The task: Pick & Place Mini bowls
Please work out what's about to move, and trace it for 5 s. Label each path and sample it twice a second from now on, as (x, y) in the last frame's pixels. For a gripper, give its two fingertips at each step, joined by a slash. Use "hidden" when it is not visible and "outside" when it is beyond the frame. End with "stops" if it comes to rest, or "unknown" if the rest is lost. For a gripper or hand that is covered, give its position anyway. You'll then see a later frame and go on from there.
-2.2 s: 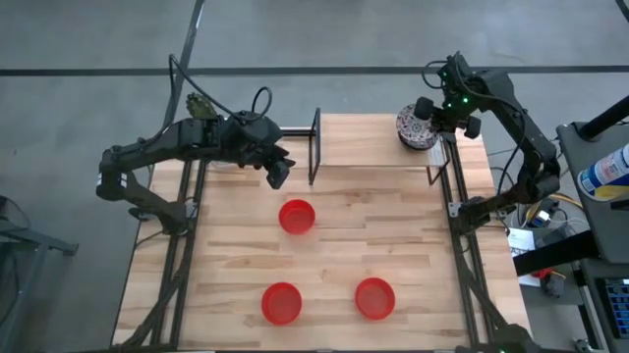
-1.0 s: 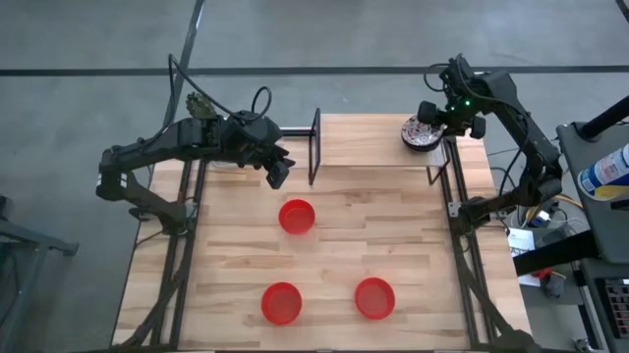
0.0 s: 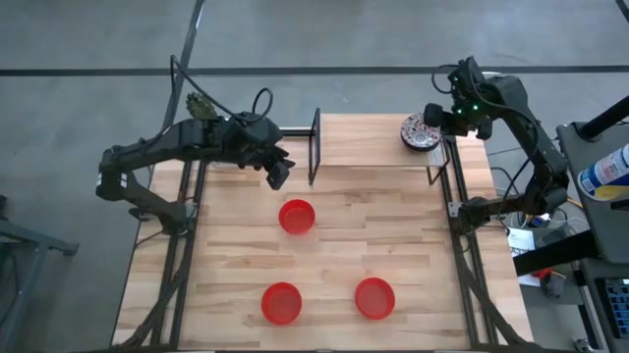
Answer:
red mini bowl: (297, 217) (297, 217) (297, 217) (297, 217) (297, 217) (296, 218) (292, 222) (296, 208) (291, 202) (287, 196) (285, 202)
robot's left gripper: (288, 154)/(294, 162) (285, 159)/(291, 167) (278, 180)/(284, 187) (277, 194)/(284, 200) (279, 204)/(286, 209) (279, 212)/(286, 217) (283, 217)/(283, 217) (290, 200)/(290, 200) (275, 185)/(275, 185) (277, 187)/(277, 187) (276, 191)/(276, 191)
robot's right gripper: (439, 133)/(441, 134) (442, 130)/(442, 130) (432, 118)/(435, 118) (408, 107)/(412, 106) (395, 119)/(397, 119) (385, 127)/(387, 126) (366, 147)/(367, 147) (343, 178)/(345, 177) (319, 201)/(328, 199) (305, 198)/(314, 196) (304, 201)/(311, 199)

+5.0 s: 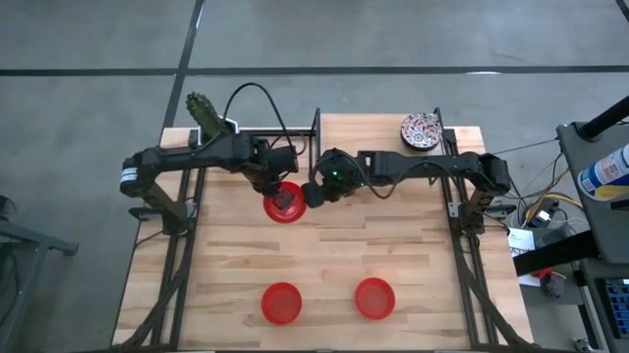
red mini bowl: (285, 202) (289, 208) (297, 206) (321, 179) (343, 154) (351, 139) (344, 132) stops
robot's left gripper: (276, 191)/(276, 191) (281, 197)/(281, 197) (287, 190)/(291, 195) (295, 172)/(300, 178) (288, 193)/(292, 199) (280, 208)/(284, 214) (274, 225)/(277, 232) (274, 232)/(278, 238) (272, 244)/(275, 251) (276, 264)/(278, 271) (280, 277)/(283, 284)
robot's right gripper: (304, 201)/(311, 199) (307, 207)/(309, 207) (311, 205)/(311, 205) (327, 186)/(327, 186) (360, 151)/(360, 151) (365, 139)/(365, 139) (359, 135)/(360, 135) (352, 130)/(359, 129) (355, 126)/(364, 124) (362, 132)/(370, 128) (360, 161)/(367, 154)

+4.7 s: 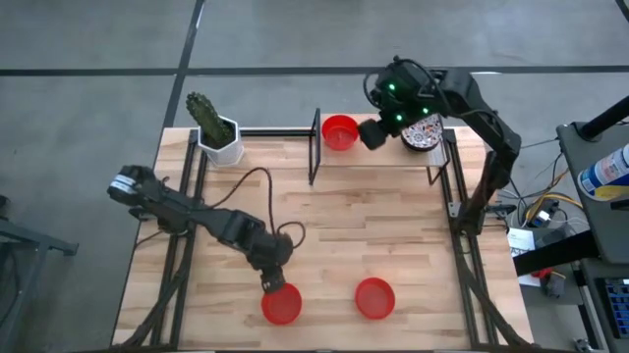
red mini bowl: (281, 303) (281, 303) (281, 303) (286, 255) (292, 207) (294, 183) (295, 164) (297, 146) (302, 143) (321, 132) (343, 113)
robot's left gripper: (277, 272)/(280, 279) (281, 277)/(284, 285) (279, 280)/(282, 287) (276, 270)/(276, 270) (279, 204)/(279, 204) (279, 153)/(279, 153) (277, 142)/(277, 142) (279, 140)/(279, 140) (273, 123)/(280, 128) (271, 115)/(278, 121) (272, 121)/(279, 127)
robot's right gripper: (362, 141)/(369, 136) (359, 170)/(365, 162) (360, 173)/(365, 165) (361, 178)/(365, 171) (355, 177)/(359, 170) (323, 166)/(328, 159) (314, 151)/(320, 145) (316, 142)/(316, 142) (318, 135)/(318, 135) (339, 130)/(339, 130) (360, 112)/(360, 112)

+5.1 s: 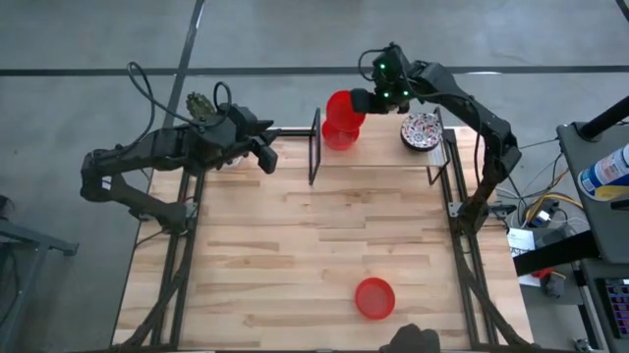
red mini bowl: (346, 111) (342, 126) (344, 131) stops
red mini bowl: (374, 298) (374, 298) (374, 298) (374, 298) (374, 298) (374, 298) (374, 298) (374, 299) (376, 299) (363, 250) (344, 185)
robot's left gripper: (272, 121)/(279, 127) (272, 122)/(278, 128) (270, 123)/(277, 130) (272, 126)/(278, 133) (272, 135)/(278, 141) (272, 135)/(278, 142) (272, 138)/(277, 145) (272, 140)/(278, 147) (272, 141)/(278, 147) (272, 141)/(278, 148) (275, 146)/(280, 153)
robot's right gripper: (361, 112)/(361, 112) (358, 123)/(358, 123) (358, 127)/(361, 127) (354, 131)/(362, 129) (361, 182)/(366, 176) (375, 243)/(376, 233) (378, 278)/(378, 270) (383, 286)/(384, 278) (384, 287)/(385, 286) (370, 260)/(370, 259) (357, 183)/(357, 183)

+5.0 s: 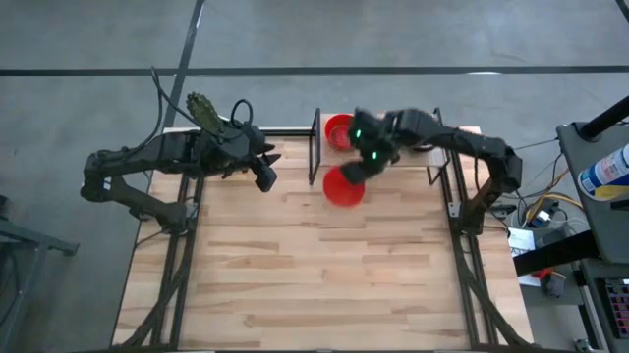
red mini bowl: (344, 185) (340, 124) (344, 126) (346, 128) stops
robot's left gripper: (275, 146)/(280, 153) (274, 147)/(280, 154) (270, 145)/(275, 152) (267, 144)/(272, 150) (267, 144)/(272, 150) (272, 155)/(273, 156) (276, 148)/(276, 148) (247, 161)/(247, 161) (240, 176)/(240, 176) (240, 185)/(240, 185) (233, 186)/(233, 186)
robot's right gripper: (357, 183)/(357, 183) (353, 124)/(353, 124) (360, 124)/(360, 124) (359, 127)/(359, 127) (357, 124)/(364, 123) (346, 122)/(347, 122) (324, 140)/(324, 140) (357, 173)/(357, 173) (375, 190)/(375, 190) (390, 199)/(390, 199) (400, 203)/(400, 203)

